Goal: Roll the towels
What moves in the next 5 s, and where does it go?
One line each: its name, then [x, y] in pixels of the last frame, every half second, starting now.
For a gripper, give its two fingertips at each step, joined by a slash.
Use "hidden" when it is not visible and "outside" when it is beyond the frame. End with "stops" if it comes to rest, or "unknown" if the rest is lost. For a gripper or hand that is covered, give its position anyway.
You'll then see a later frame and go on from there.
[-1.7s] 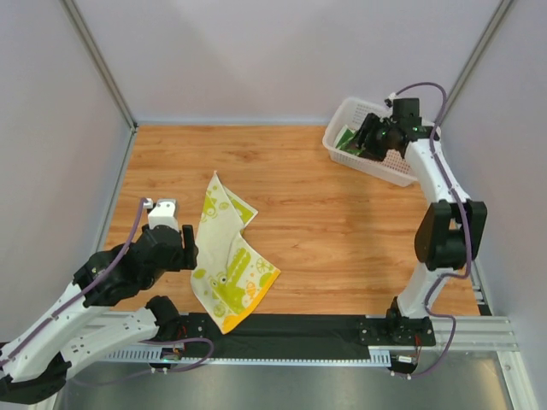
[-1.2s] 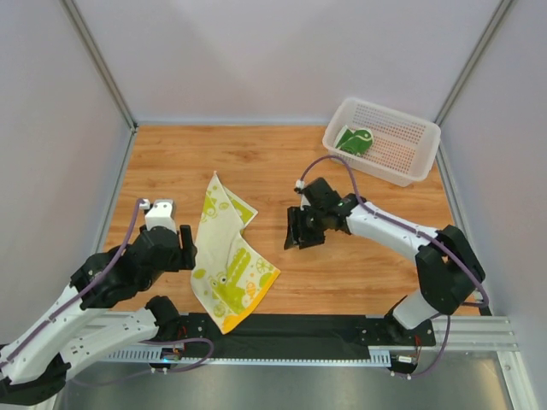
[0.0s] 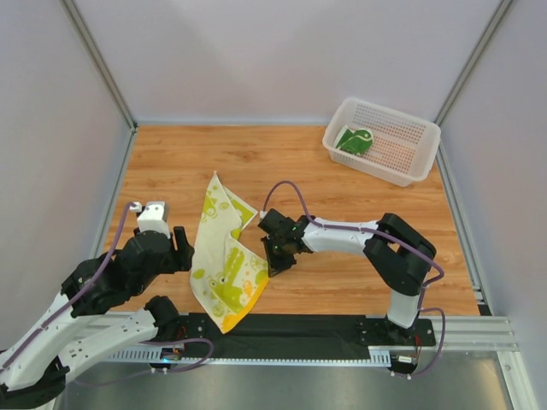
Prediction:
yellow-green crocodile towel: [226, 259] [239, 254] [275, 256] [286, 259] [286, 259] [286, 259] [287, 254] [282, 248] [272, 251] [273, 247] [276, 241]
robot's left gripper: [172, 248]/[194, 248] [172, 249]/[194, 248] [201, 226]/[226, 226] [218, 194]/[238, 190] [215, 196]/[234, 192] [215, 192]/[229, 189] [222, 192]/[222, 192] [189, 195]/[189, 195] [183, 225]/[183, 225] [199, 218]/[199, 218] [200, 207]/[200, 207]
robot's right gripper: [270, 274]/[271, 274] [291, 262]/[291, 262] [340, 257]/[340, 257] [341, 255]/[341, 255] [341, 255]/[341, 255] [341, 256]/[341, 256] [342, 255]/[342, 255] [358, 238]/[358, 238] [360, 240]/[360, 240] [350, 225]/[350, 225] [347, 213]/[347, 213]

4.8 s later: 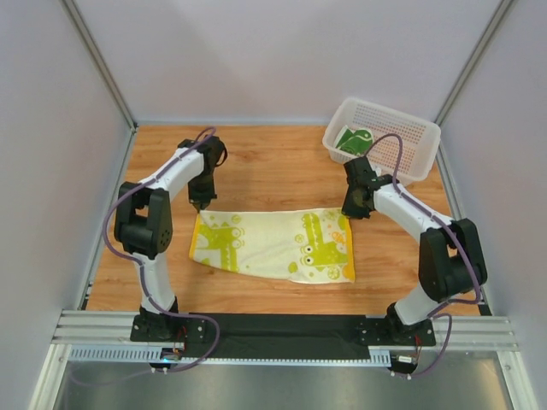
yellow-green crocodile towel: [275, 244] [277, 237] [277, 237] [278, 236] [279, 236] [279, 236] [278, 236] [272, 227] [271, 215] [275, 215] [276, 214]
robot's left gripper: [200, 211]/[200, 211] [185, 202]/[203, 201] [176, 234]/[196, 228] [197, 253]/[211, 246] [204, 228]/[210, 226] [187, 248]/[213, 236] [188, 257]/[209, 247] [198, 233]/[198, 233] [190, 209]/[210, 202] [186, 233]/[207, 225] [187, 218]/[203, 210]
robot's right gripper: [349, 217]/[349, 217] [344, 199]/[357, 203] [346, 207]/[369, 216] [343, 250]/[362, 257] [343, 250]/[354, 254] [342, 247]/[355, 253] [341, 252]/[354, 256] [339, 249]/[339, 249] [328, 214]/[340, 218] [332, 232]/[347, 237] [335, 233]/[349, 237]

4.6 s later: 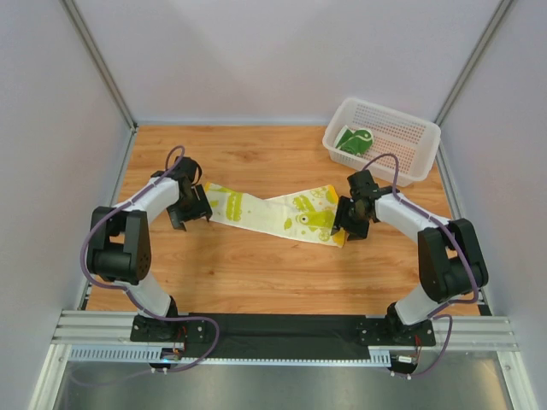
yellow-green crocodile towel: [276, 214] [276, 214] [276, 214] [273, 215] [264, 209] [254, 206] [263, 226] [265, 230] [264, 230] [263, 223] [263, 220]
robot's left gripper: [186, 228]/[206, 220] [190, 216]/[200, 212] [195, 215]/[195, 215] [188, 220]/[188, 220] [188, 218]/[188, 218] [186, 158]/[186, 158] [184, 227]/[184, 227] [195, 251]/[195, 251] [194, 249]/[194, 249] [186, 227]/[186, 227] [184, 216]/[184, 216]
robot's right gripper: [333, 233]/[347, 238] [335, 233]/[349, 237] [335, 243]/[348, 247] [332, 240]/[340, 243] [333, 236]/[333, 236] [330, 160]/[330, 160] [346, 229]/[346, 229] [344, 254]/[344, 254] [343, 243]/[343, 243] [342, 214]/[342, 214] [340, 207]/[340, 207]

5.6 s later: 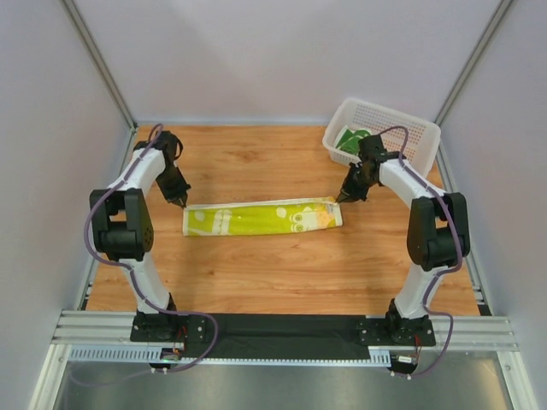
yellow-green crocodile towel: [262, 217] [262, 217] [262, 217] [262, 217] [268, 218] [273, 218] [276, 218] [267, 218] [261, 218] [255, 218] [252, 219]
robot's left gripper: [184, 206]/[184, 206] [172, 200]/[187, 193] [153, 215]/[171, 207] [152, 225]/[170, 219] stops
robot's right gripper: [338, 201]/[338, 201] [341, 185]/[354, 194] [343, 220]/[356, 229] [333, 217]/[344, 225] [336, 223]/[338, 225] [362, 223]/[362, 223] [337, 198]/[337, 198] [290, 190]/[290, 190] [257, 195]/[257, 195] [242, 205]/[242, 205] [223, 216]/[234, 213]

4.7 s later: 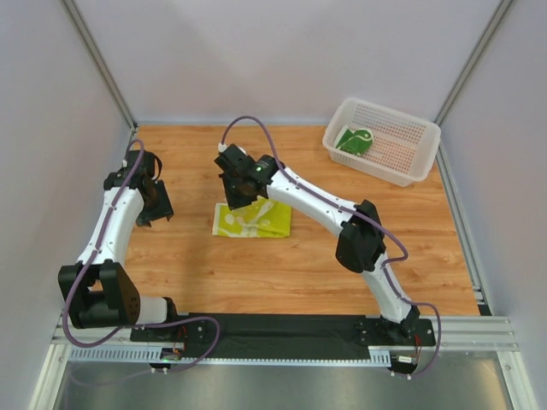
robot's left gripper: [151, 225]/[167, 219] [151, 226]/[166, 220] [176, 222]/[189, 218] [201, 219]/[214, 215] [209, 216]/[221, 213] [225, 218]/[236, 216] [230, 212]/[230, 212] [218, 218]/[223, 217] [210, 202]/[212, 202] [231, 229]/[231, 229] [229, 230]/[229, 230]
robot's right gripper: [234, 207]/[234, 207] [221, 223]/[238, 218] [266, 213]/[286, 210] [283, 225]/[298, 224] [290, 230]/[290, 230] [295, 233]/[295, 233] [297, 236]/[297, 236] [295, 237]/[301, 237] [302, 228]/[303, 228] [283, 232]/[283, 232] [293, 245]/[293, 245]

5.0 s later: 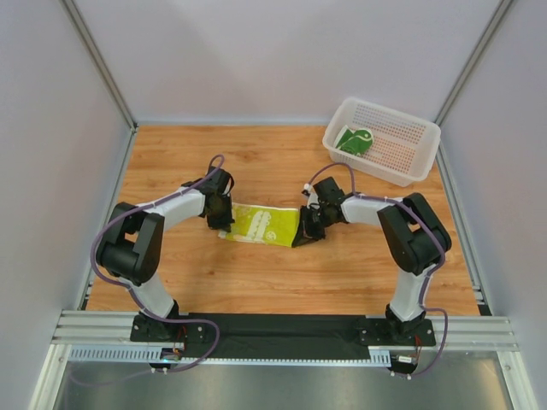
yellow-green crocodile towel: [259, 225] [253, 224] [253, 224] [262, 233] [262, 233] stops
robot's left gripper: [229, 229]/[229, 229] [223, 227]/[223, 227] [221, 227]/[221, 227] [221, 221]/[221, 221] [244, 219]/[255, 222] [283, 252]/[296, 262] [284, 261]/[292, 267] [285, 263]/[285, 264] [283, 264]/[283, 264] stops
robot's right gripper: [293, 245]/[293, 245] [287, 226]/[287, 226] [291, 221]/[291, 221] [300, 242]/[300, 242] [323, 224]/[332, 225] [342, 236]/[355, 238] [345, 239]/[357, 242] [321, 240]/[333, 243] [298, 244]/[310, 250] [295, 242]/[300, 245] [303, 245]/[303, 245]

